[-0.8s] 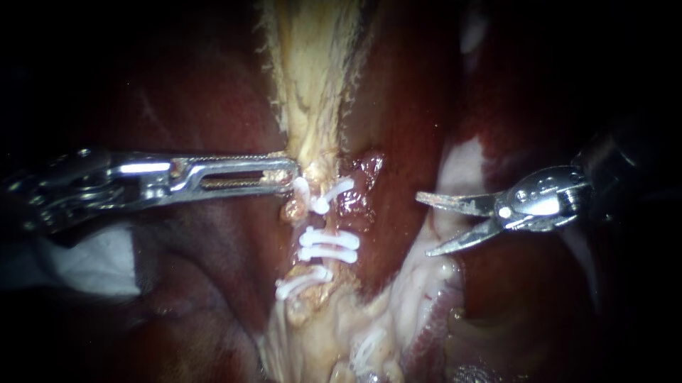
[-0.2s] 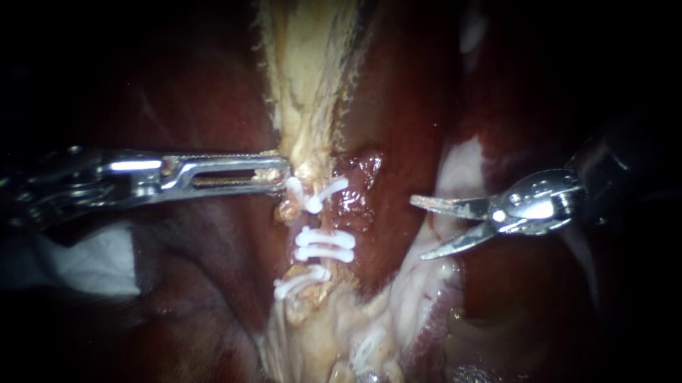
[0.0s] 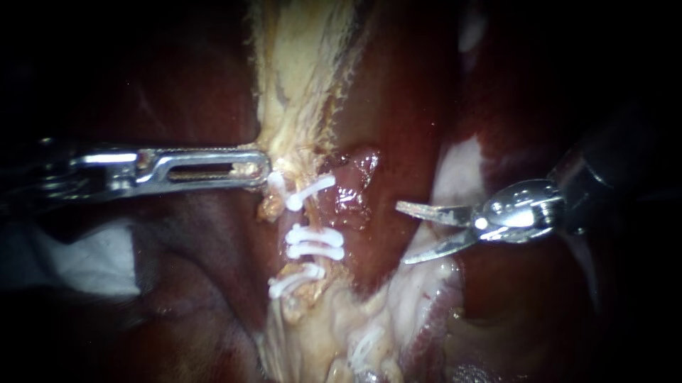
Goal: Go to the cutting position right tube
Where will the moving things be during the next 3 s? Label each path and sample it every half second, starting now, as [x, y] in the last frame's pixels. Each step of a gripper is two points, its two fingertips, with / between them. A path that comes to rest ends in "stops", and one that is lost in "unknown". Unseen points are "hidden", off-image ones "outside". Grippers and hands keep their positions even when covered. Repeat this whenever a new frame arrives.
left gripper: [269, 171]/[264, 161] [245, 164]/[241, 152] [247, 167]/[242, 155] stops
right gripper: [396, 205]/[404, 262] [350, 199]/[355, 248] [312, 189]/[305, 232] [298, 198]/[298, 235] [282, 206]/[285, 241] [266, 214]/[272, 247] [254, 220]/[261, 252]

